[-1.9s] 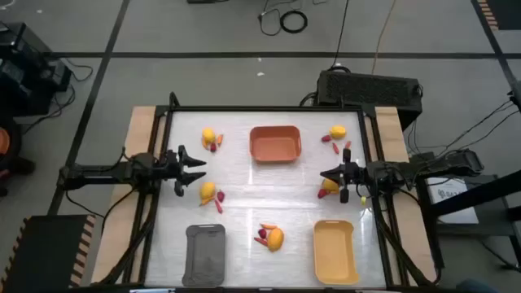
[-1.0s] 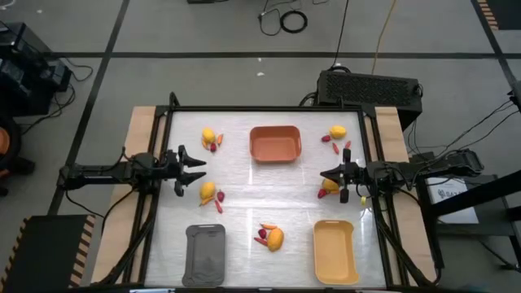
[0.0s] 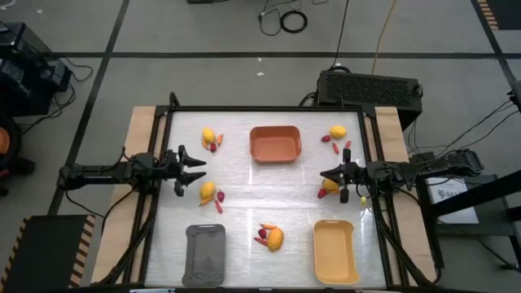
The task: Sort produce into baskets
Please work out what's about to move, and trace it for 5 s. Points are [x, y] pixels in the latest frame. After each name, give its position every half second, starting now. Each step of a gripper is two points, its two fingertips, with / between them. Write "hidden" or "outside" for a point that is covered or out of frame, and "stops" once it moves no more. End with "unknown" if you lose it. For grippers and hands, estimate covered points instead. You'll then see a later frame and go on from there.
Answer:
yellow lemon: [208, 190] [208, 190] [208, 190] [208, 190] [208, 190] [208, 190] [208, 190] [208, 190] [208, 190] [207, 190] [215, 182]
robot's left gripper: [207, 164]/[206, 174] [207, 164]/[206, 174] [207, 164]/[207, 174] [206, 163]/[206, 171] [205, 161]/[206, 170] [207, 166]/[210, 176] [208, 173]/[212, 185] [207, 180]/[214, 195] [202, 181]/[213, 194] [203, 181]/[213, 193] [207, 182]/[212, 191]
robot's right gripper: [320, 174]/[320, 174] [320, 174]/[320, 174] [320, 174]/[320, 174] [320, 173]/[320, 173] [321, 165]/[321, 163] [314, 171]/[314, 163] [303, 180]/[304, 171] [303, 180]/[303, 171] [303, 179]/[303, 170] [304, 175]/[305, 166] [304, 175]/[305, 166]

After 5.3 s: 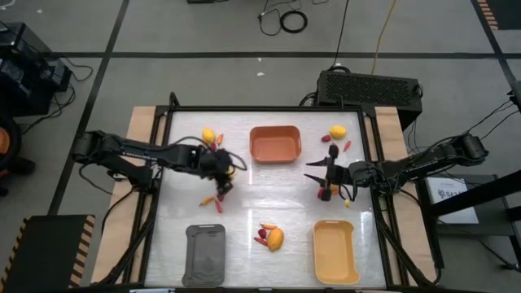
yellow lemon: [227, 170] [257, 140] [266, 138] [265, 139] stops
robot's left gripper: [229, 168]/[234, 177] [258, 136]/[262, 145] [265, 134]/[270, 143] [263, 132]/[269, 145] [229, 130]/[239, 140] [204, 122]/[218, 127] [202, 130]/[216, 132] [201, 135]/[215, 137] [203, 136]/[217, 137] stops

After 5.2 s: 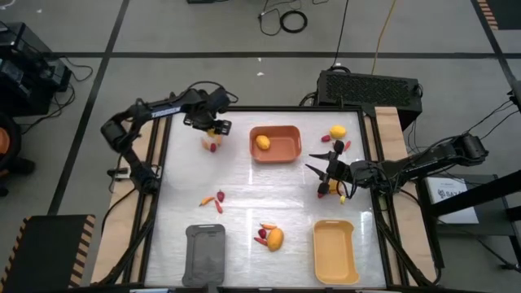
yellow lemon: [212, 130] [242, 140] [260, 146] [263, 149] [271, 154] stops
robot's left gripper: [207, 130]/[218, 133] [250, 136]/[258, 142] [256, 142]/[262, 151] [256, 141]/[263, 151] [261, 157]/[266, 168] [271, 191]/[272, 206] [282, 207]/[283, 223] [307, 187]/[310, 202] [329, 172]/[332, 187] [332, 166]/[337, 186] [331, 171]/[335, 190]
robot's right gripper: [305, 164]/[309, 155] [305, 164]/[309, 155] [305, 164]/[309, 155] [305, 164]/[309, 155] [305, 163]/[308, 155] [303, 176]/[305, 168] [307, 194]/[307, 186] [320, 187]/[321, 179] [331, 180]/[333, 172] [331, 178]/[333, 171] [330, 174]/[333, 167]

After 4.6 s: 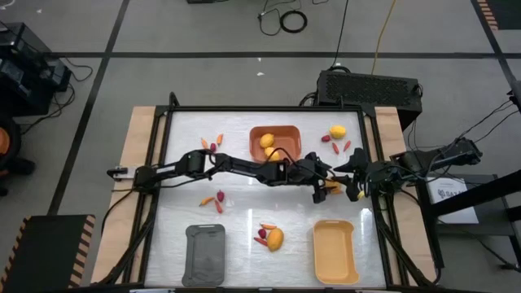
orange mango: [331, 185] [331, 185] [331, 185] [331, 185] [330, 182] [321, 170] [301, 152] [290, 145] [287, 146] [284, 147] [282, 147]
robot's left gripper: [332, 167]/[337, 186] [331, 171]/[335, 190] [330, 174]/[333, 192] [330, 176]/[333, 189] [329, 175]/[332, 188] [320, 164]/[323, 177] [297, 141]/[301, 154] [283, 130]/[289, 143] [283, 131]/[290, 146] [285, 168]/[288, 184] [277, 209]/[287, 222]

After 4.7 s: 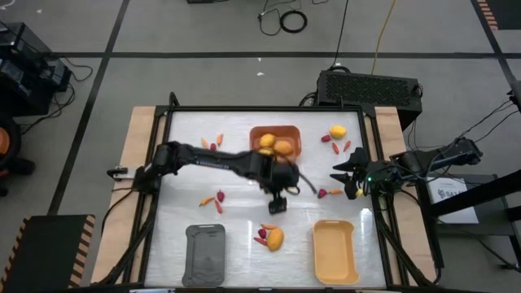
orange mango: [275, 239] [275, 239] [275, 239] [275, 239] [275, 239] [275, 239] [275, 239] [277, 225] [280, 173] [285, 134] [287, 134]
robot's left gripper: [281, 187]/[284, 204] [276, 218]/[289, 229] [272, 230]/[287, 240] [271, 230]/[284, 241] [269, 230]/[283, 241] [270, 231]/[282, 241] [272, 232]/[281, 239] [278, 218]/[287, 226] [282, 161]/[291, 169] [285, 129]/[293, 135] [283, 129]/[290, 137]

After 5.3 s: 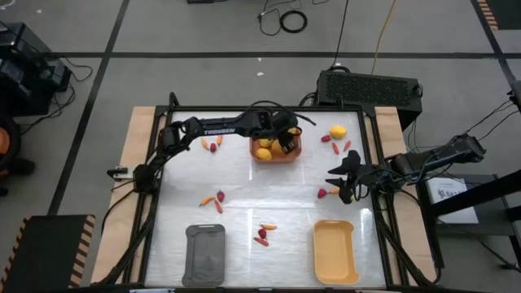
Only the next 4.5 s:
robot's left gripper: [284, 126]/[290, 135] [287, 132]/[290, 142] [287, 129]/[292, 143] [278, 131]/[282, 145] [272, 135]/[277, 148] [273, 148]/[276, 162] [268, 149]/[271, 163] stops
robot's right gripper: [325, 180]/[328, 173] [325, 180]/[327, 172] [324, 179]/[326, 171] [319, 164]/[322, 157] [321, 135]/[326, 129] [333, 130]/[336, 122] [338, 135]/[342, 123] [338, 134]/[339, 121] [338, 136]/[340, 123] [341, 133]/[344, 122]

